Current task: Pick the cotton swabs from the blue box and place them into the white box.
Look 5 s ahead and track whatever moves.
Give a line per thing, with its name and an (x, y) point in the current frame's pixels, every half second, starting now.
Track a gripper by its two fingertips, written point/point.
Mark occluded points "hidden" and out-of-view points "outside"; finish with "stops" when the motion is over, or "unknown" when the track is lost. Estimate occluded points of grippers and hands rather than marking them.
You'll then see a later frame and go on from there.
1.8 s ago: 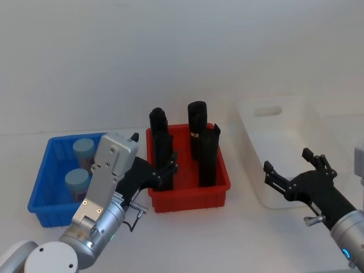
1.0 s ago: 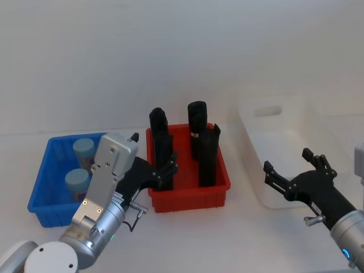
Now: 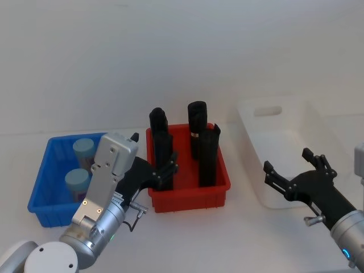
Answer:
cotton swab jar with light blue lid: (78, 185) (78, 185) hidden hidden (78, 185) (78, 185) (78, 185) (78, 185) (79, 184) (82, 175) (96, 157)
robot's left gripper: (136, 138)/(173, 155) (134, 137)/(171, 154) (115, 136)/(151, 149) (87, 140)/(122, 150) (71, 151)/(105, 158) (65, 162)/(100, 168) (62, 171)/(96, 175) (60, 175)/(93, 177) (66, 176)/(89, 178) (68, 165)/(90, 168) (80, 142)/(103, 148)

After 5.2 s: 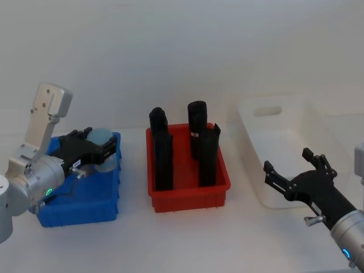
cotton swab jar with light blue lid: (102, 150) (130, 140) (163, 138) (176, 138) (181, 138) (182, 138) (182, 138) (183, 138) (183, 138) (182, 138) (179, 137)
robot's left gripper: (89, 134)/(111, 142) (118, 122)/(139, 133) (154, 117)/(173, 130) (169, 115)/(187, 129) (173, 115)/(191, 129) (175, 115)/(192, 129) (175, 114)/(192, 129) (175, 115)/(192, 129) (175, 115)/(192, 129) (175, 114)/(192, 129) (172, 112)/(195, 132)
robot's right gripper: (266, 165)/(303, 152) (266, 165)/(303, 152) (266, 165)/(303, 152) (264, 165)/(301, 151) (243, 171)/(277, 151) (214, 178)/(245, 152) (196, 173)/(225, 146) (179, 166)/(207, 139) (168, 161)/(195, 134) (162, 155)/(181, 136) (159, 153)/(176, 136)

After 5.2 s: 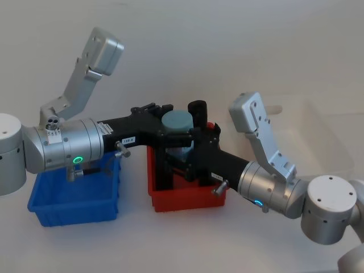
cotton swab jar with light blue lid: (178, 136) (196, 131) (228, 121) (264, 111) (275, 115) (283, 122) (280, 141) (276, 160) (274, 172) (273, 175) (272, 175)
robot's right gripper: (160, 153)/(176, 136) (172, 148)/(189, 132) (205, 134)/(224, 121) (250, 120)/(271, 111) (271, 121)/(292, 114) (265, 131)/(284, 124) (260, 139)/(278, 132) (257, 143)/(278, 134) (253, 144)/(280, 133) (254, 137)/(282, 125) (265, 119)/(295, 108)

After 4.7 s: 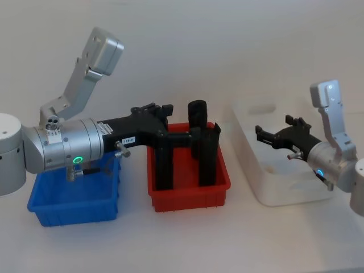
robot's left gripper: (171, 111)/(196, 133) (171, 111)/(196, 133) (168, 114)/(195, 136) (160, 121)/(190, 143) (152, 127)/(184, 148) (142, 133)/(178, 152) (136, 138)/(173, 155) stops
robot's right gripper: (257, 129)/(286, 118) (268, 114)/(299, 104) (270, 117)/(301, 107) (270, 132)/(303, 121) (269, 147)/(303, 135) (267, 161)/(303, 148) (266, 165)/(303, 152) (266, 165)/(303, 152) (265, 165)/(301, 151) (251, 162)/(284, 145) (230, 160)/(259, 141)

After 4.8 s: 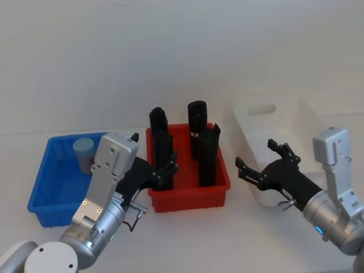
black roll of bags: (208, 156) (208, 156) (208, 156) (208, 155) (207, 154) (207, 153) (210, 143) (226, 120) (257, 106) (293, 107) (309, 118)
robot's right gripper: (238, 161)/(269, 143) (218, 159)/(246, 140) (207, 152)/(233, 133) (198, 149)/(221, 130) (192, 152)/(214, 133) (194, 147)/(206, 136) (196, 131)/(208, 121) (213, 105)/(227, 96) (251, 85)/(268, 78) (291, 83)/(310, 79) (302, 99)/(320, 94)

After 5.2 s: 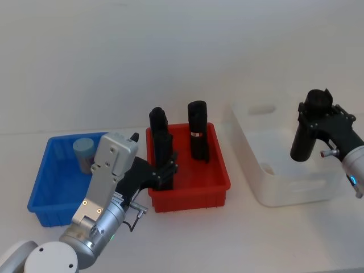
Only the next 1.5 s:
black roll of bags: (311, 125) (300, 155) (309, 163) (315, 167)
robot's right gripper: (302, 106)/(320, 102) (296, 115)/(324, 109) (294, 114)/(329, 106) (294, 113)/(329, 105)

